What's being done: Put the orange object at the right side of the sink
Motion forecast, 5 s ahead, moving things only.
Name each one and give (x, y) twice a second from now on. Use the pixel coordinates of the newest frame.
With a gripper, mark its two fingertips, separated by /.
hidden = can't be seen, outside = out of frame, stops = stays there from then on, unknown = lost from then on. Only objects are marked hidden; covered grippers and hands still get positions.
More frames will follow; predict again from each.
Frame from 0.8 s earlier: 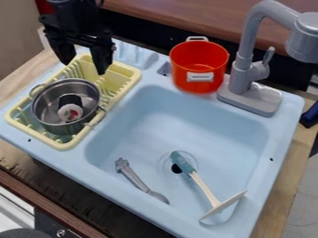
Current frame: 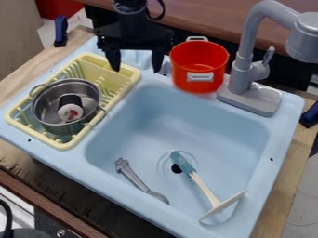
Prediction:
orange pot: (199, 65) (199, 65) (199, 65) (199, 65) (193, 64) (183, 84) (187, 103) (210, 120) (218, 131) (226, 137) (231, 142)
black robot gripper: (117, 71)/(157, 72) (125, 62)/(166, 57) (149, 67)/(188, 59) (150, 70)/(182, 63) (162, 75)/(176, 65) (148, 96)/(160, 87) (151, 119)/(162, 109) (174, 141)/(186, 129) (187, 154)/(198, 142) (195, 160)/(207, 149) (200, 165)/(215, 154)

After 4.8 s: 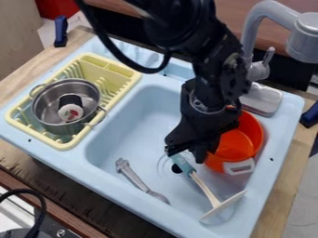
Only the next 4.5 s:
orange pot: (231, 141) (231, 143) (230, 146) (229, 150) (223, 158) stops
black robot gripper: (200, 163)/(213, 153) (200, 168)/(218, 156) (201, 174)/(223, 160) (201, 177)/(229, 162) (197, 172)/(241, 160) (178, 151)/(225, 144) (158, 134)/(204, 134) (133, 124)/(177, 131) (117, 100)/(157, 108) (105, 79)/(143, 86)

